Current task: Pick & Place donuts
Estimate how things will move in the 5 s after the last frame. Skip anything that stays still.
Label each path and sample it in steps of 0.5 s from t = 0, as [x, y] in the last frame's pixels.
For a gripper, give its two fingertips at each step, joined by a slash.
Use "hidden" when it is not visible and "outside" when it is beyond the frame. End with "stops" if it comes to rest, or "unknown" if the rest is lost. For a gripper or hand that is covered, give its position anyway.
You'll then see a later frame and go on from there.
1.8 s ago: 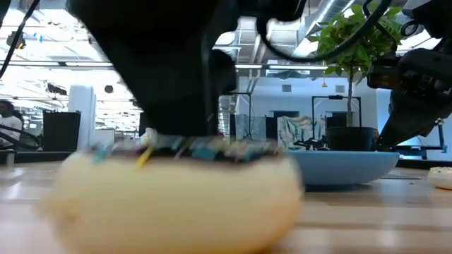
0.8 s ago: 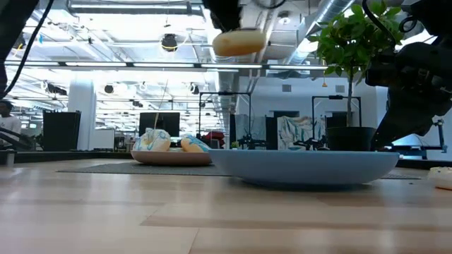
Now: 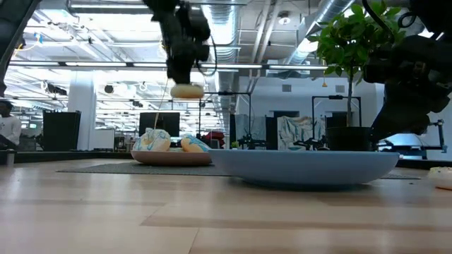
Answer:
chocolate sprinkled donut: [187, 91] [177, 126] [171, 137] stops
robot's left gripper: [186, 94]/[187, 92] [176, 128]/[178, 126] [167, 142]/[169, 139] [169, 144]/[170, 142] [174, 142]/[175, 140] [173, 143]/[175, 138] [174, 137]/[177, 132] [164, 124]/[168, 118] [168, 68]/[168, 60] [134, 49]/[129, 43] [112, 56]/[109, 54]
robot's right gripper: [369, 140]/[369, 140] [368, 139]/[368, 139] [367, 137]/[367, 138] [363, 133]/[363, 133] [363, 133]/[363, 133] [363, 133]/[363, 133] [363, 133]/[363, 133] [362, 132]/[362, 132] [362, 132]/[362, 132] [361, 132]/[361, 133] [351, 133]/[351, 134]

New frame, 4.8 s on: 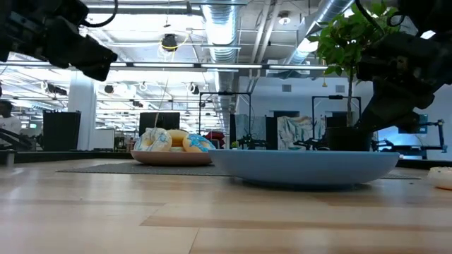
white frosted donut: [446, 178] [446, 178] [446, 178] [446, 178] [446, 178] [446, 178] [445, 177] [431, 161] [371, 88] [312, 94] [311, 136]
robot's left gripper: [118, 56]/[114, 53] [105, 59]/[104, 59] stops
robot's right gripper: [355, 133]/[355, 133] [353, 135]/[353, 135] [346, 130]/[346, 130] [410, 108]/[410, 108] outside outside outside outside [390, 99]/[397, 109] [311, 113]/[320, 127] [314, 147]/[326, 153]

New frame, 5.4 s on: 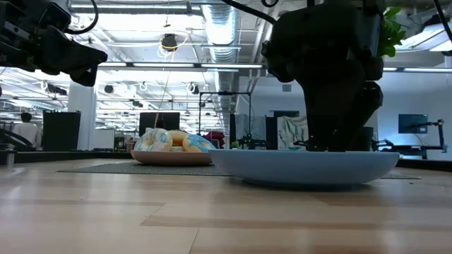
robot's right gripper: [319, 151]/[335, 157] [308, 109]/[319, 121] [298, 107]/[298, 107] [331, 117]/[331, 117] [387, 123]/[387, 123] [356, 87]/[356, 87] [359, 110]/[359, 110] [378, 100]/[378, 100] stops

